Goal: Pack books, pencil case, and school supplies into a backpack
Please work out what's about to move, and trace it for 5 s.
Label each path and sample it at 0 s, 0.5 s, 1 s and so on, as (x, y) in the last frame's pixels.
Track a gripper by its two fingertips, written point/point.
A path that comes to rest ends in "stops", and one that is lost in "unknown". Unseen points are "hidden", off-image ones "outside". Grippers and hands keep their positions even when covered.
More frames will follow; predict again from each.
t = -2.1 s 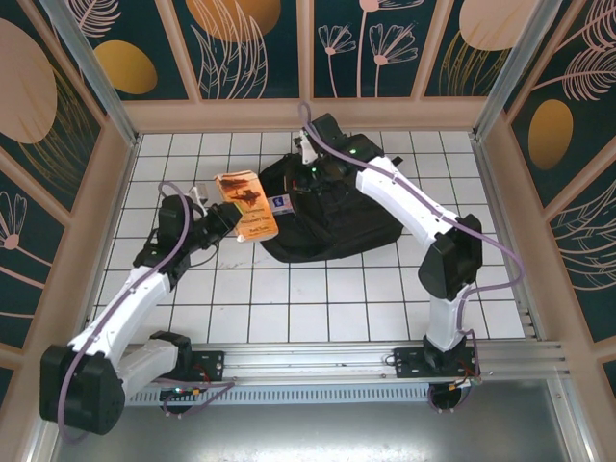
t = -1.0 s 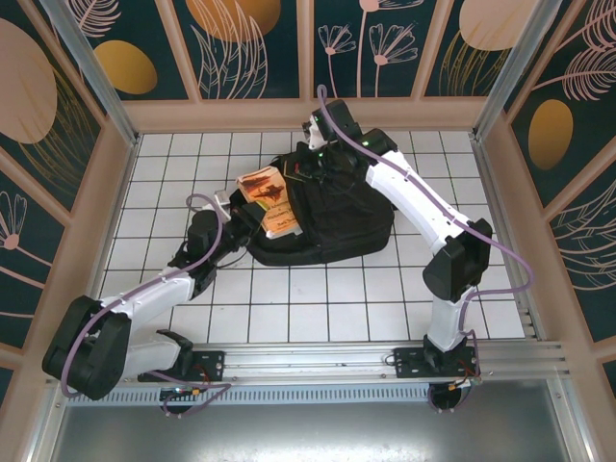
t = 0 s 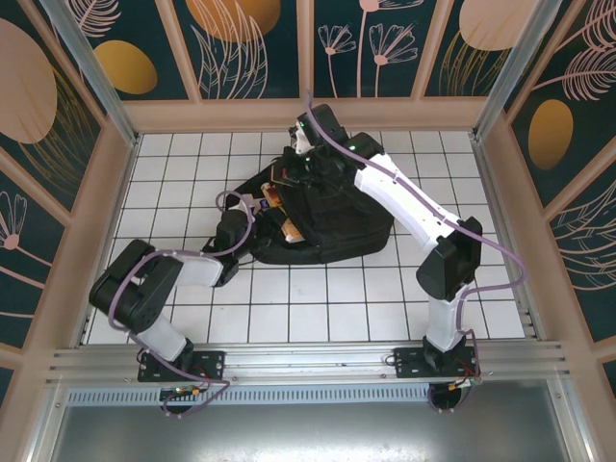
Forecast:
orange paperback book: (291, 209) (310, 210) (310, 214) (313, 219) (312, 223) (311, 225) hidden hidden hidden hidden hidden
robot's left gripper: (286, 216)/(288, 213) (311, 210)/(313, 208) (306, 222)/(315, 210) (287, 218)/(301, 205) (248, 216)/(270, 201) (200, 212)/(226, 192) (200, 211)/(230, 195) (204, 207)/(235, 192) (228, 162)/(257, 147) (263, 146)/(286, 134) (285, 169)/(301, 155)
robot's right gripper: (275, 177)/(276, 177) (272, 179)/(272, 179) (271, 179)/(272, 179) (284, 175)/(285, 175) (287, 182)/(288, 182) (262, 198)/(263, 198) (253, 195)/(271, 199) (272, 189)/(291, 192) (349, 250)/(363, 254) (372, 276)/(372, 276) (377, 260)/(377, 260)

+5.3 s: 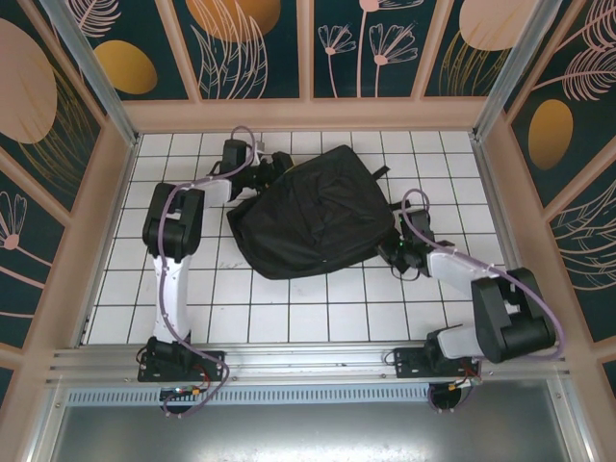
black backpack: (312, 215) (314, 222) (316, 229) (317, 230) (317, 230) (317, 230) (317, 230) (317, 231) (316, 235) (310, 232) (304, 224)
robot's left gripper: (281, 179)/(296, 163) (266, 212)/(281, 194) (249, 225)/(269, 210) (226, 233)/(248, 223) (223, 215)/(243, 200) (229, 250)/(239, 232) (220, 197)/(238, 175) (271, 137)/(291, 127) (290, 169)/(305, 159) (268, 185)/(278, 170) (235, 209)/(244, 186)
robot's right gripper: (379, 250)/(380, 250) (369, 201)/(370, 202) (372, 187)/(378, 192) (368, 189)/(374, 193) (313, 198)/(322, 198) (336, 213)/(342, 214) (351, 223)/(359, 224) (366, 271)/(373, 273) (359, 308)/(366, 310) (370, 288)/(377, 292) (382, 222)/(391, 227)

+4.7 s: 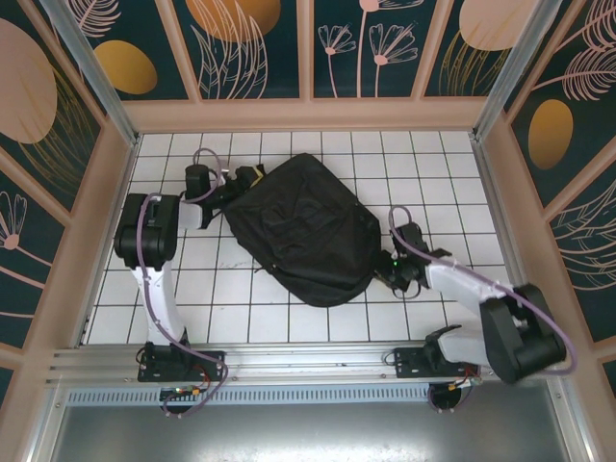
robot's left gripper: (256, 193)/(263, 175) (203, 192)/(219, 167) (187, 209)/(203, 181) (193, 213)/(207, 185) (192, 217)/(205, 189) (217, 236)/(230, 207) (229, 254)/(237, 232) (237, 247)/(240, 239) (239, 242)/(239, 241) stops
robot's right gripper: (371, 272)/(379, 277) (383, 205)/(391, 209) (307, 251)/(321, 257) (285, 274)/(299, 286) (290, 270)/(291, 271) (297, 267)/(297, 267) (301, 267)/(301, 268) (303, 265)/(303, 266) (313, 264)/(313, 265) (323, 263)/(324, 264) (325, 261)/(325, 261)

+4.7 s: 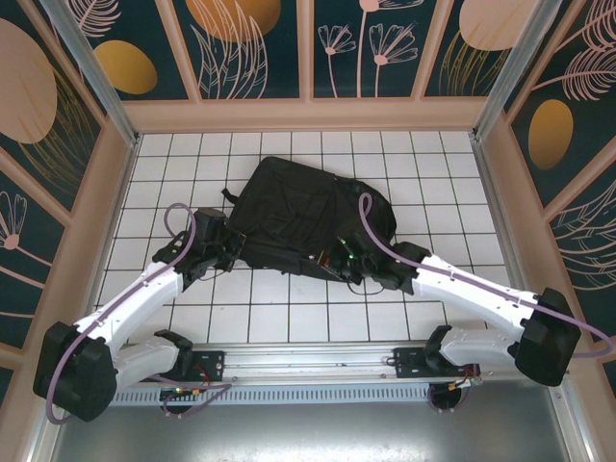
robot's left gripper: (239, 241)/(239, 240) (238, 240)/(238, 239) (234, 241)/(234, 240) (230, 244)/(230, 243) (230, 241)/(230, 241) (231, 234)/(231, 234) stops
robot's right gripper: (323, 261)/(324, 261) (326, 260)/(327, 260) (334, 272)/(334, 272) (326, 253)/(337, 258) (334, 254)/(344, 252) (323, 288)/(333, 283) (310, 278)/(324, 274) (308, 276)/(316, 275) (317, 267)/(318, 267) (325, 258)/(326, 258) (313, 284)/(318, 282)

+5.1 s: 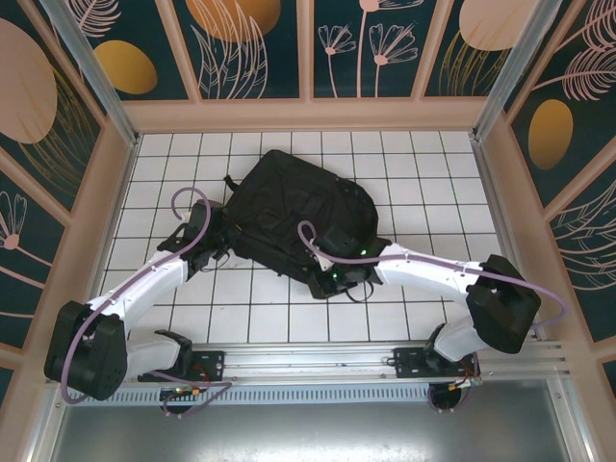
robot's right gripper: (315, 291)/(320, 289) (315, 275)/(320, 273) (312, 260)/(319, 257) (310, 270)/(319, 266) (315, 269)/(316, 269) (326, 259)/(327, 258) (345, 264)/(346, 264) (324, 278)/(326, 278) (317, 275)/(321, 272) (311, 258)/(311, 258) (311, 267)/(312, 265)

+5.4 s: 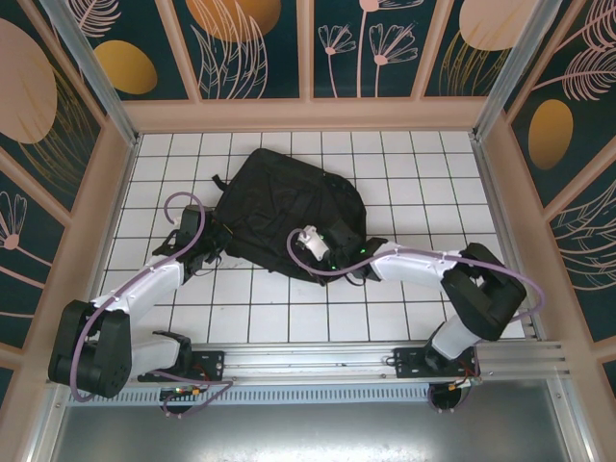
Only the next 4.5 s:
black backpack: (290, 217) (289, 216) (285, 214) (284, 213) (286, 212) (289, 212) (279, 214) stops
robot's left gripper: (224, 234)/(225, 233) (225, 234)/(225, 233) (223, 232)/(224, 231) (222, 232)/(222, 231) (222, 232)/(223, 232) (222, 233)/(223, 233) (211, 234)/(211, 233) stops
robot's right gripper: (310, 265)/(310, 265) (323, 263)/(324, 262) (309, 262)/(316, 255) (293, 261)/(303, 247) (288, 259)/(289, 258) (299, 249)/(300, 248) (314, 260)/(316, 258) (297, 252)/(300, 249) (295, 258)/(296, 257) (278, 280)/(280, 278)

